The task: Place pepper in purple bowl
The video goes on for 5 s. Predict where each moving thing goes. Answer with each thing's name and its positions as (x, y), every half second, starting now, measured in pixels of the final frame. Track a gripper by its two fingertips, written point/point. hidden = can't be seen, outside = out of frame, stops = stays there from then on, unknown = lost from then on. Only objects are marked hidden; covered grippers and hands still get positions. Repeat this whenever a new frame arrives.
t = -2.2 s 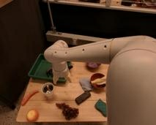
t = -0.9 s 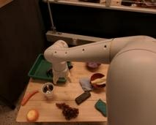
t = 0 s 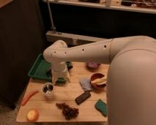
robot's right gripper: (54, 82)/(69, 80) (37, 91)/(54, 87) (18, 102)/(36, 95) (12, 102)/(30, 96) (9, 100)/(26, 95) (14, 97)/(30, 93) (18, 96)/(33, 93) (20, 98)/(35, 95) (22, 99)/(35, 96) (25, 99)/(28, 98) (24, 99)/(26, 98)

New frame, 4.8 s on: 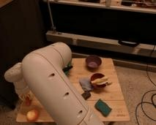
red chili pepper: (28, 99) (23, 96) (25, 86) (42, 71) (67, 65) (86, 65) (105, 65) (113, 65) (114, 65) (111, 64) (99, 59)
robot's right gripper: (25, 99)/(26, 99) (21, 97)/(22, 96) (21, 85)/(22, 84) (40, 71)/(42, 70) (65, 63)/(66, 63) (86, 63)/(87, 63) (107, 63)/(108, 63) (114, 62)/(116, 63) (114, 62)/(115, 63) (113, 62)/(115, 63) (100, 57)/(101, 58)

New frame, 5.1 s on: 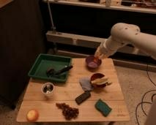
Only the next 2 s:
red chili pepper: (97, 58) (89, 53) (89, 54) (90, 56) (92, 57)
robot's right gripper: (97, 56)/(98, 57) (87, 52)/(88, 52) (88, 53)/(89, 54) (85, 54)/(92, 58) (86, 54)/(98, 61)

